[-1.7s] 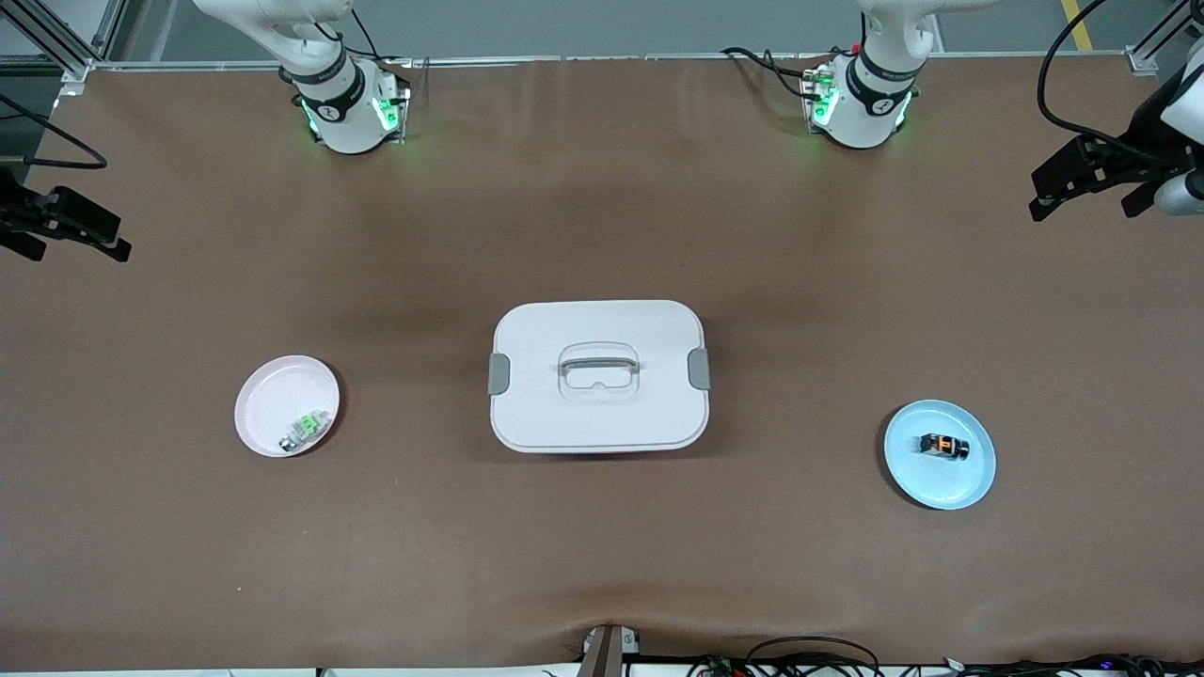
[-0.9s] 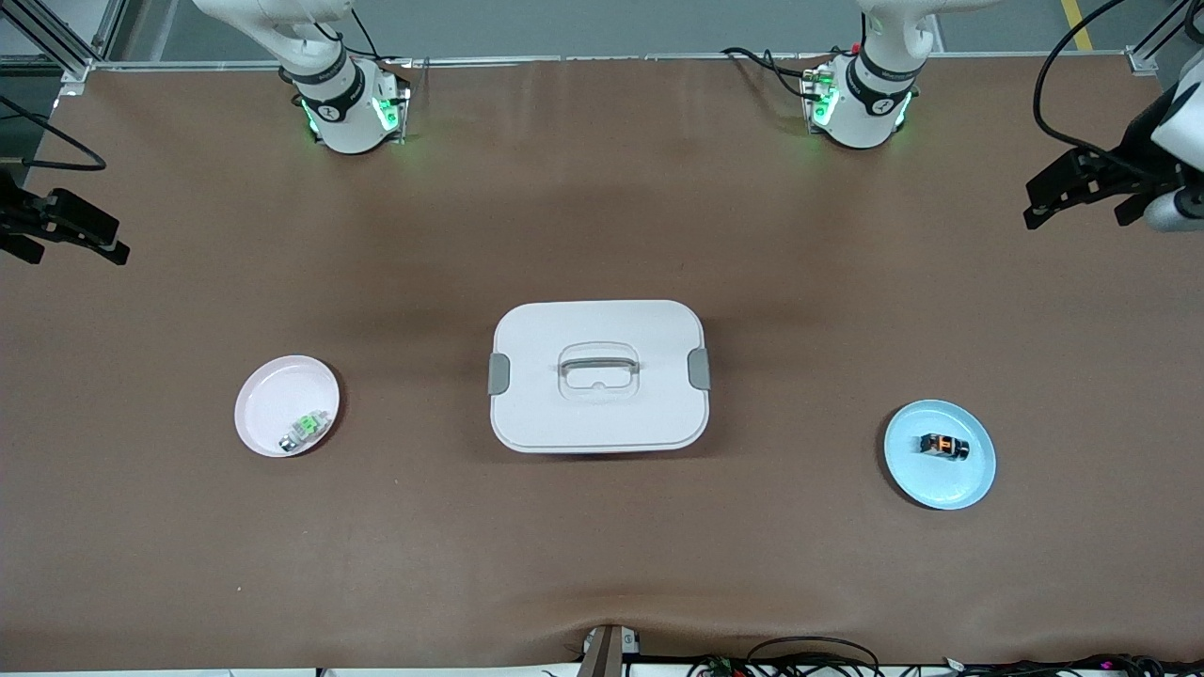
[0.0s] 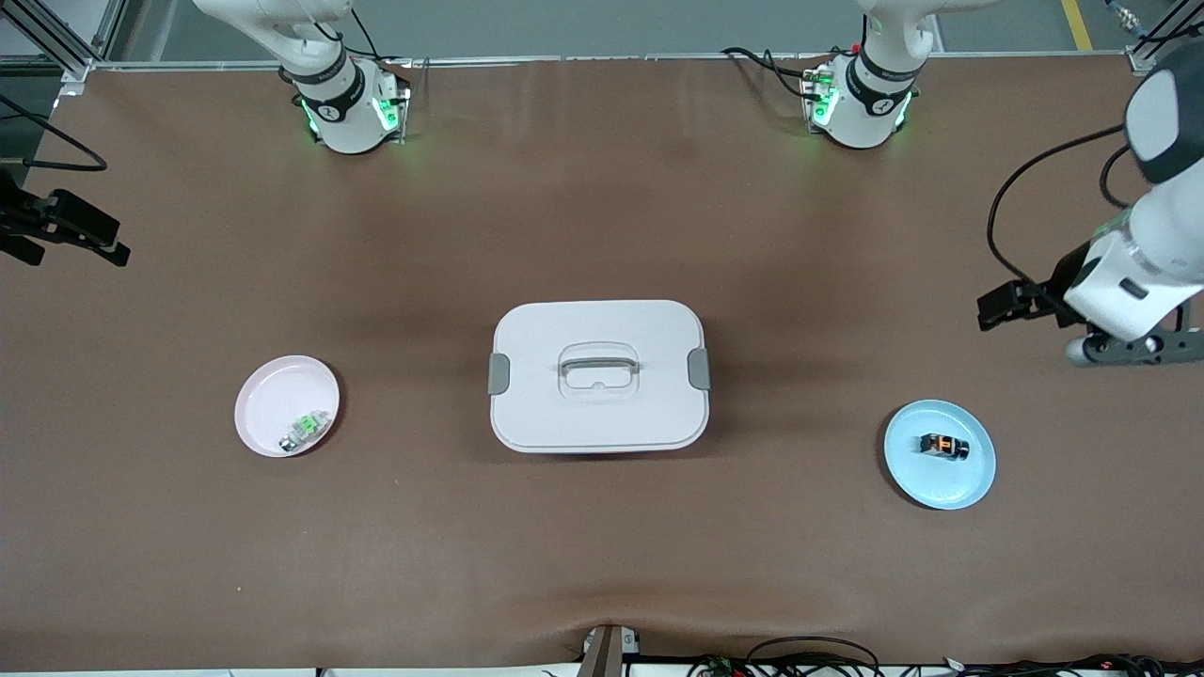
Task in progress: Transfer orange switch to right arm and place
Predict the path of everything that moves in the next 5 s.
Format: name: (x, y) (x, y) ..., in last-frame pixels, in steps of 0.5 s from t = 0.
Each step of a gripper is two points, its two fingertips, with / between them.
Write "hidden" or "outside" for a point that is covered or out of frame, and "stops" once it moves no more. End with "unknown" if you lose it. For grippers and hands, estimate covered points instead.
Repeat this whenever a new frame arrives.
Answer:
orange and black switch: (944, 446) (944, 446) (944, 446) (944, 446) (944, 446) (944, 446) (944, 446) (944, 446) (945, 446) (945, 449) (894, 418)
robot's left gripper: (985, 325)/(1056, 321) (979, 383)/(1045, 379) (951, 418)/(1011, 415) (964, 431)/(1019, 438) (944, 438)/(997, 444) (933, 441)/(985, 451) (925, 440)/(975, 450) (923, 439)/(965, 449) (927, 443)/(965, 452) (931, 447)/(971, 458) (882, 420)/(922, 427)

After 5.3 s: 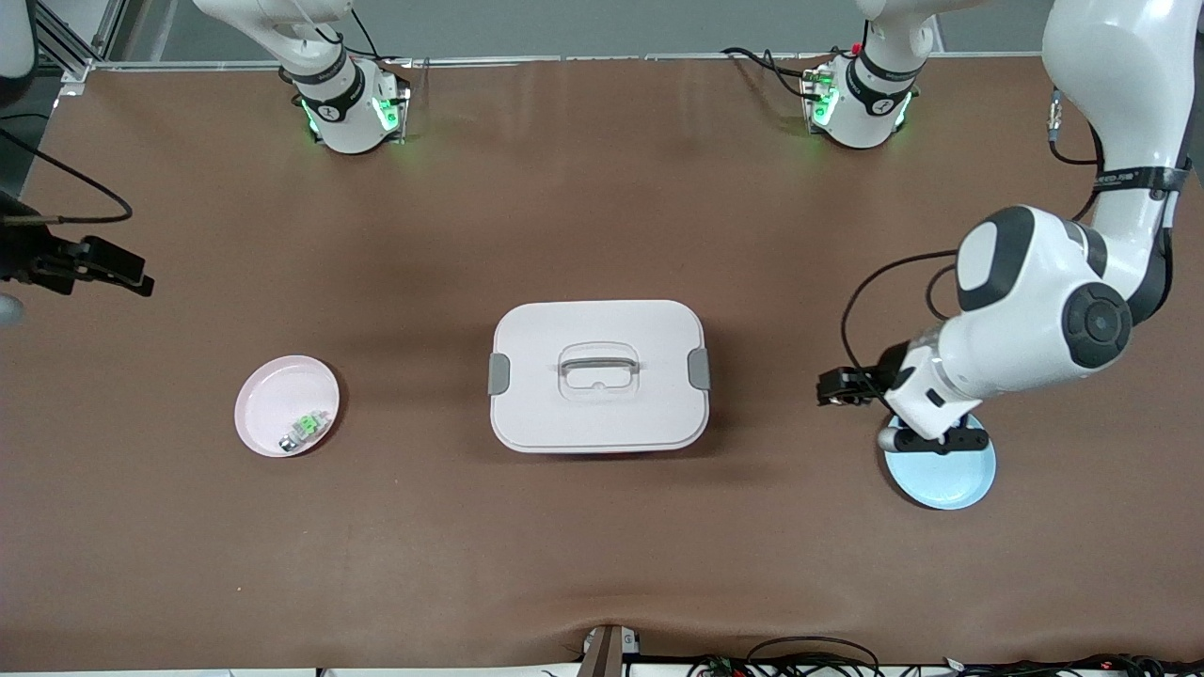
orange and black switch: (835, 391) (752, 358) (688, 345) (624, 333) (576, 327) (566, 327) (561, 327) stops
robot's left gripper: (821, 391)/(862, 391) (742, 357)/(780, 341) (681, 331)/(715, 305) (616, 329)/(639, 291) (570, 335)/(584, 291) (563, 336)/(572, 290) (556, 339)/(565, 295) stops
robot's right gripper: (74, 287)/(148, 288) (78, 308)/(147, 312) (101, 346)/(167, 343) (147, 349)/(198, 354) (235, 319)/(270, 330) (356, 290)/(391, 290) (461, 282)/(493, 275) (498, 301)/(530, 298) (522, 319)/(557, 316) (538, 322)/(575, 320) (541, 326)/(579, 322)

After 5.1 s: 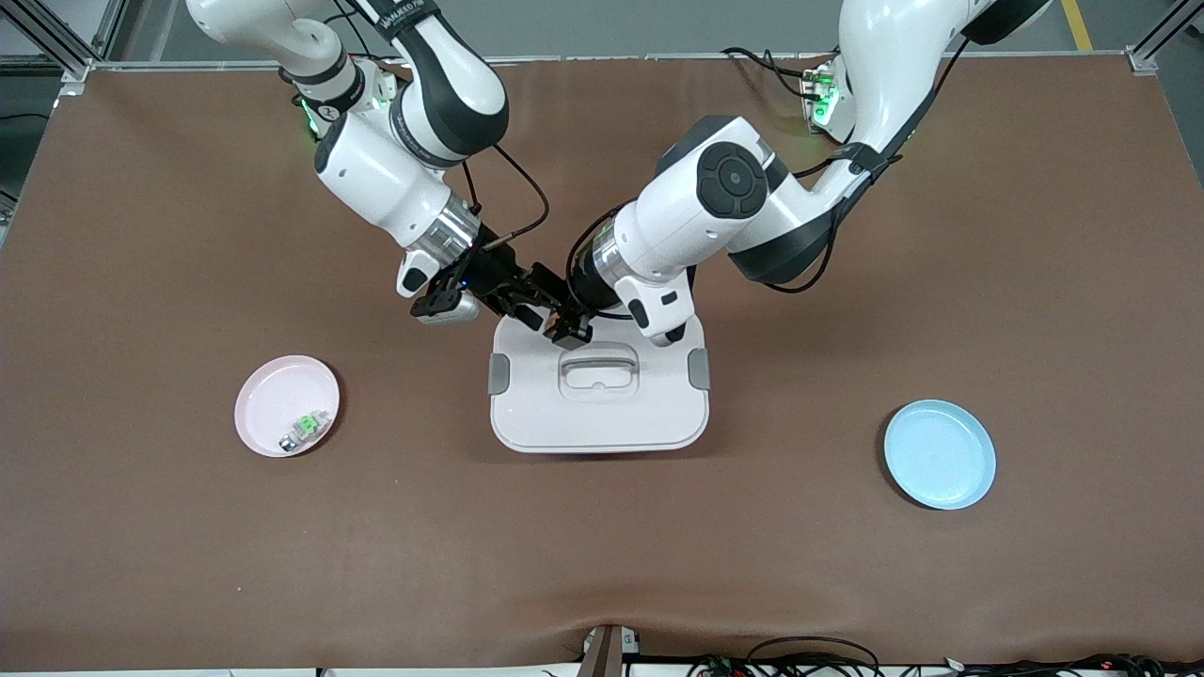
orange and black switch: (555, 322) (557, 322) (559, 322) (558, 321) (531, 318) (431, 317) (322, 341) (262, 367) (263, 372) (265, 378) (275, 379)
robot's left gripper: (551, 333)/(563, 291) (552, 335)/(564, 293) (553, 334)/(565, 292) (584, 352)/(599, 295) (666, 382)/(683, 323) (774, 418)/(797, 360) (924, 428)/(959, 379) (1062, 416)/(1109, 379) (1122, 363)/(1187, 339) (1126, 297)/outside (1073, 251)/(1155, 236)
robot's right gripper: (541, 326)/(579, 322) (563, 327)/(581, 324) (564, 326)/(582, 323) (568, 320)/(585, 319) (531, 322)/(553, 316) (418, 321)/(441, 308) (312, 349)/(329, 327) (253, 379)/(266, 355) (258, 390)/(270, 369) (258, 393)/(269, 373) (274, 390)/(284, 371)

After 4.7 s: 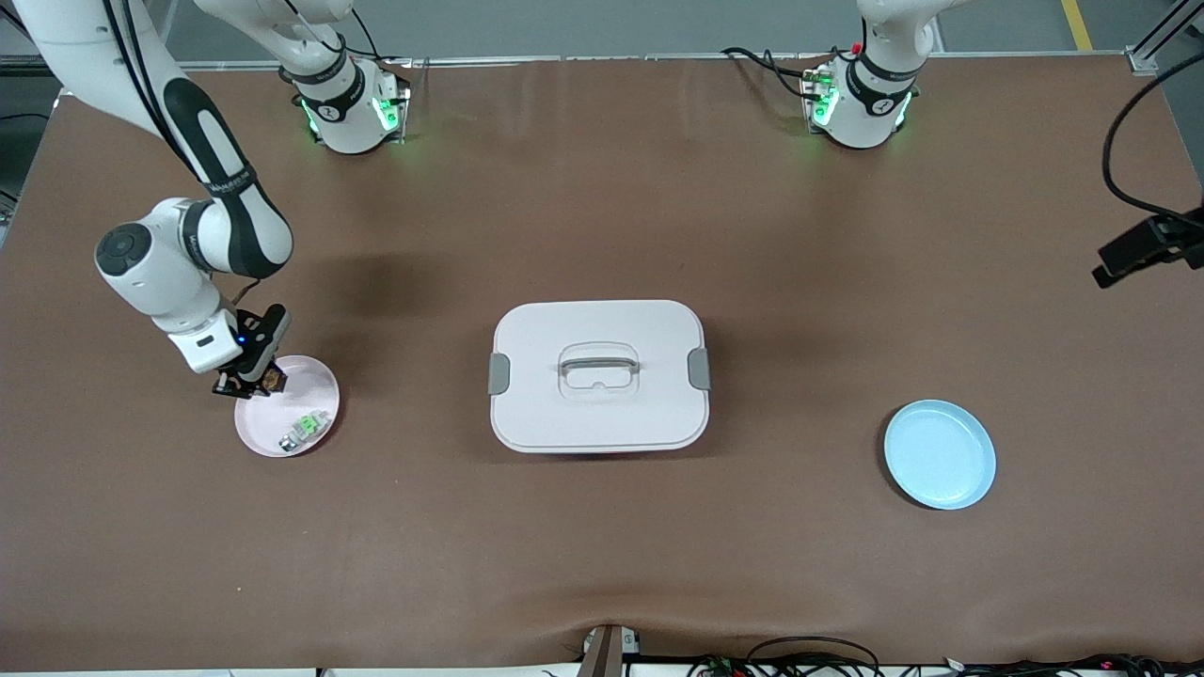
orange and black switch: (265, 380) (279, 379) (291, 379) stops
robot's left gripper: (1101, 280)/(1185, 262) (1074, 241)/(1155, 227) (1064, 239)/(1145, 227) (1023, 232)/(1104, 225) (1034, 219)/(1117, 213) (1034, 220)/(1117, 214) (1039, 225)/(1122, 218) (1048, 225)/(1130, 217) (1044, 223)/(1124, 219) (1033, 220)/(1113, 219) (1024, 204)/(1105, 203)
robot's right gripper: (263, 393)/(273, 374) (278, 390)/(288, 370) (289, 391)/(298, 371) (293, 395)/(302, 376) (293, 398)/(303, 378) (286, 406)/(309, 367) (289, 410)/(310, 366) (280, 416)/(301, 368) (243, 419)/(274, 370) (189, 405)/(239, 365) (194, 361)/(258, 364)

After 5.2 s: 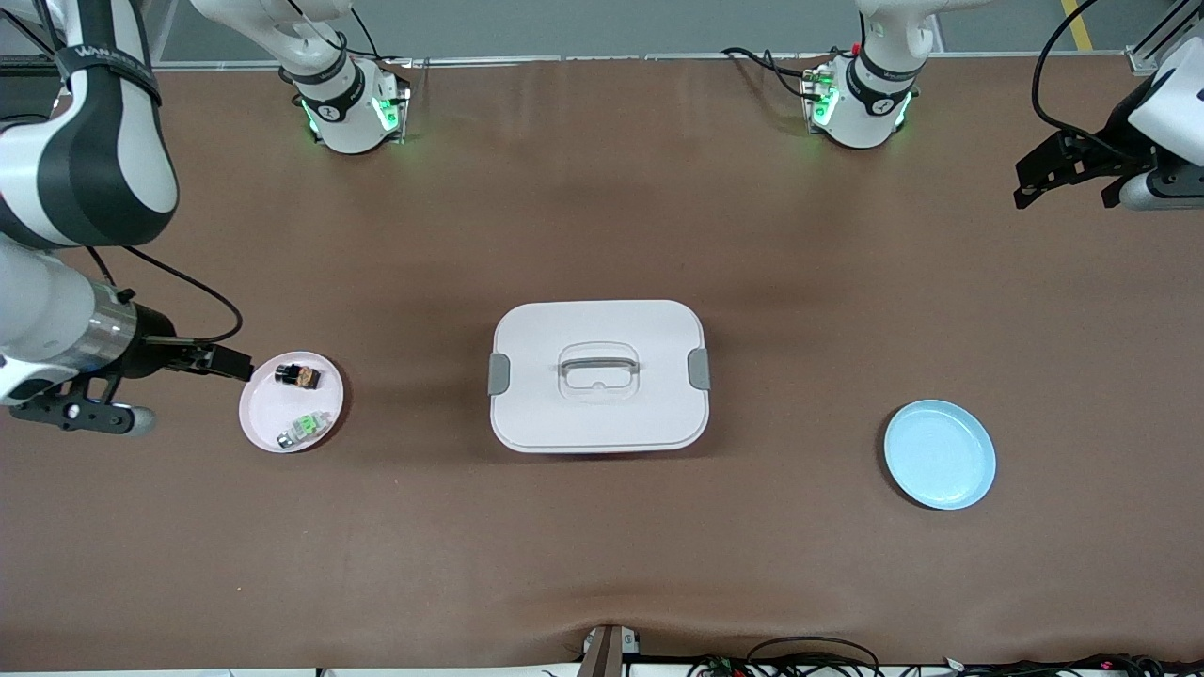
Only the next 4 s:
robot's left gripper: (1020, 203)/(1100, 202) (1016, 203)/(1096, 202) (1017, 202)/(1097, 201) (1018, 205)/(1098, 203) (1029, 217)/(1110, 215) (1032, 227)/(1113, 225) stops
robot's right gripper: (182, 363)/(247, 373) (141, 358)/(207, 370) (77, 337)/(141, 347) (60, 276)/(135, 284) (84, 273)/(154, 281) (107, 259)/(177, 265) (116, 259)/(188, 264) (107, 257)/(180, 262) (98, 259)/(173, 264)

